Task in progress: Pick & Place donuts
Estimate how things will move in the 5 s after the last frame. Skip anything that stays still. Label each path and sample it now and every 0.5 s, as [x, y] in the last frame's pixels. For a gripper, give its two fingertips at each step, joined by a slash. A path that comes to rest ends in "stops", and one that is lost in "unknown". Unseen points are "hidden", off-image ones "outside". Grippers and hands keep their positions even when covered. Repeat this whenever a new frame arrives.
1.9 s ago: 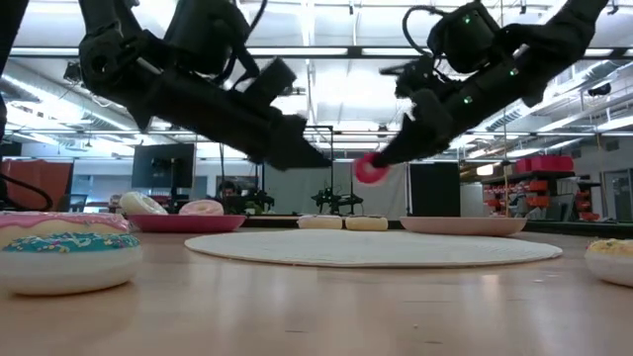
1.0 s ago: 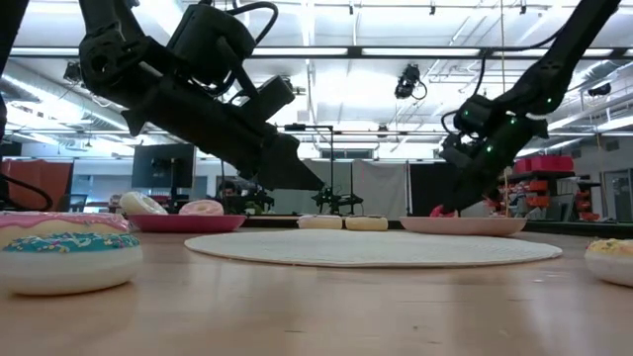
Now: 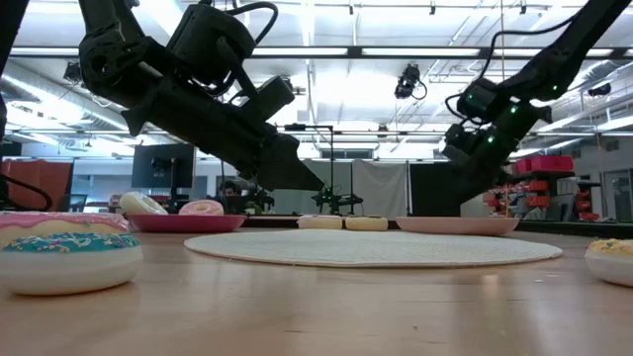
pale pink plate: [457, 225] [457, 225] [457, 225] [475, 208] [475, 214] [477, 226] [468, 223] [454, 219] [413, 187] [365, 192] [320, 206]
robot's left gripper: [313, 182]/[323, 188] [313, 181]/[323, 188] [313, 181]/[323, 188] [313, 181]/[323, 188] [313, 181]/[323, 188] [313, 181]/[323, 188] [313, 181]/[323, 188] [311, 180]/[321, 187] [294, 158]/[304, 167] [258, 136]/[268, 141] [232, 136]/[243, 140]
robot's right gripper: [446, 201]/[457, 203] [450, 191]/[450, 192] [453, 215]/[450, 212] [453, 228]/[451, 225] [453, 221]/[452, 218] [462, 216]/[458, 212] [465, 229]/[464, 227] [459, 222]/[459, 221] [430, 175]/[429, 175] [371, 188]/[370, 187] [337, 206]/[336, 206]

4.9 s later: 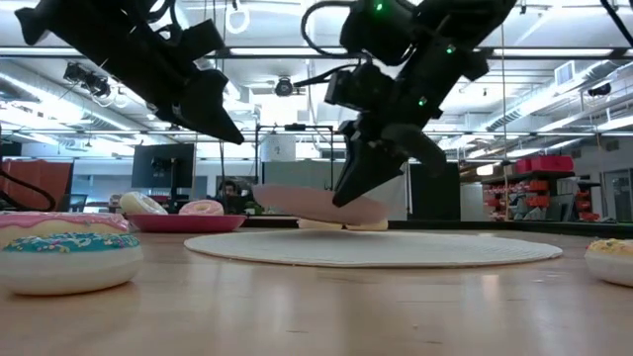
pale pink plate: [319, 205] [320, 212] [320, 219] [320, 225] stops
purple striped donut: [319, 222] hidden hidden hidden hidden hidden [316, 221] [310, 213] [277, 192] [231, 195] [231, 209]
robot's left gripper: [232, 136]/[243, 140] [233, 136]/[244, 139] [232, 134]/[242, 137] [230, 133]/[241, 135] [269, 156]/[285, 155] [306, 206]/[325, 202] [298, 224]/[315, 221] [300, 222]/[305, 221] [260, 162]/[262, 161] [216, 179]/[217, 180] [223, 209]/[225, 210]
robot's right gripper: [337, 204]/[337, 204] [340, 209]/[338, 208] [376, 182]/[361, 179] [523, 189]/[495, 197] [511, 212]/[493, 212] [489, 194]/[474, 188] [504, 206]/[482, 197] [542, 220]/[508, 213] [558, 216]/[519, 209] [576, 216]/[531, 210] [571, 209]/[526, 204]

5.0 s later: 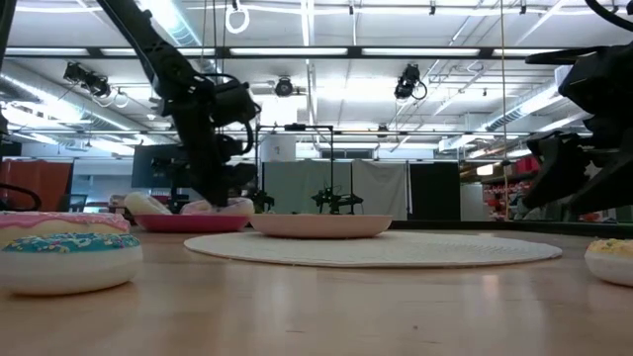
blue sprinkled donut: [67, 264] [67, 264] [67, 264] [67, 264] [67, 264] [67, 264] [67, 264] [63, 253] [97, 233] [210, 198] [327, 176]
robot's left gripper: [223, 209]/[225, 210] [221, 207]/[232, 209] [211, 190]/[229, 194] [205, 146]/[220, 152] [194, 107]/[203, 103] [125, 98]/[132, 78] [173, 161]/[155, 137] [99, 243]/[64, 243] [115, 232]/[102, 229] [266, 185]/[266, 185] [312, 176]/[312, 176]

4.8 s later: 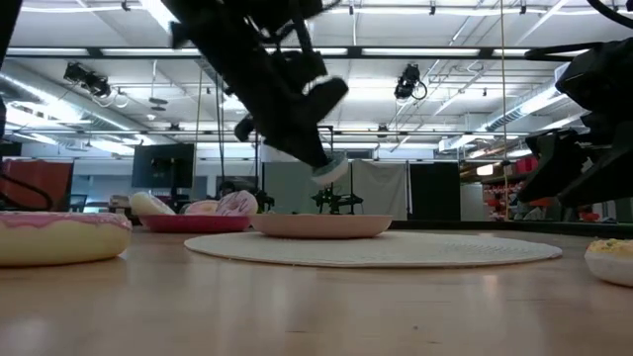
blue sprinkled donut: [330, 169] [323, 186] [316, 202] [309, 219] stops
robot's left gripper: [324, 166]/[324, 166] [303, 204]/[304, 204] [300, 204]/[306, 205] [295, 188]/[310, 191] [290, 134]/[302, 134] [187, 145]/[202, 145] [194, 173]/[206, 173] [214, 168]/[225, 167] stops
robot's right gripper: [563, 202]/[521, 198] [564, 205]/[523, 201] [564, 205]/[523, 201] [564, 205]/[523, 201] [563, 203]/[523, 201] [485, 168]/[465, 168] [387, 148]/[398, 150] [362, 196]/[378, 198] [374, 217]/[385, 217] [380, 214]/[381, 214] [374, 209]/[384, 210]

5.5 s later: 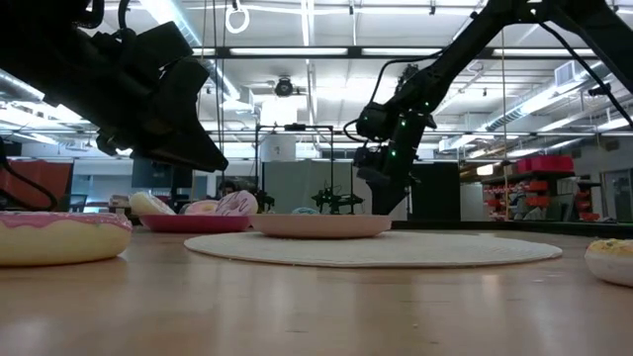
chocolate glazed donut: hidden [349, 198] [339, 159] [333, 136] [336, 139] [337, 140] [334, 143] [242, 152] [198, 170] [183, 188] [193, 196]
robot's left gripper: [216, 167]/[226, 166] [218, 161]/[228, 160] [235, 154]/[255, 152] [302, 136]/[334, 130] [303, 133]/[334, 129] [310, 141]/[338, 137] [329, 142]/[333, 141] [253, 151]/[254, 151] [161, 177]/[163, 177] [178, 191]/[180, 191] [192, 190]/[194, 189]
robot's right gripper: [375, 219]/[382, 219] [358, 194]/[358, 194] [349, 152]/[349, 152] [348, 128]/[348, 128] [348, 127]/[348, 127] [349, 125]/[349, 125] [349, 128]/[350, 127] [369, 145]/[376, 135] [382, 154]/[383, 143] stops

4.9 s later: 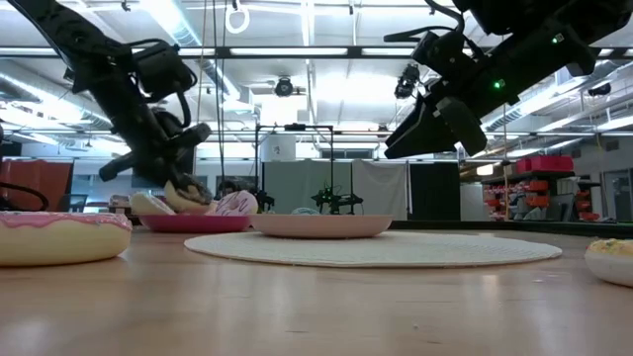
chocolate glazed donut: [189, 197] [207, 194] [220, 194] [211, 205] [210, 207] [203, 205] [209, 202] [200, 206] [193, 210] stops
robot's left gripper: [184, 195]/[186, 194] [211, 205]/[213, 204] [219, 190]/[221, 188] [209, 211]/[212, 210] [203, 215]/[217, 208] [194, 211]/[210, 205] [201, 189]/[221, 184] [198, 173]/[214, 175] [199, 202]/[202, 208] [202, 202]/[205, 209] [194, 201]/[202, 212]

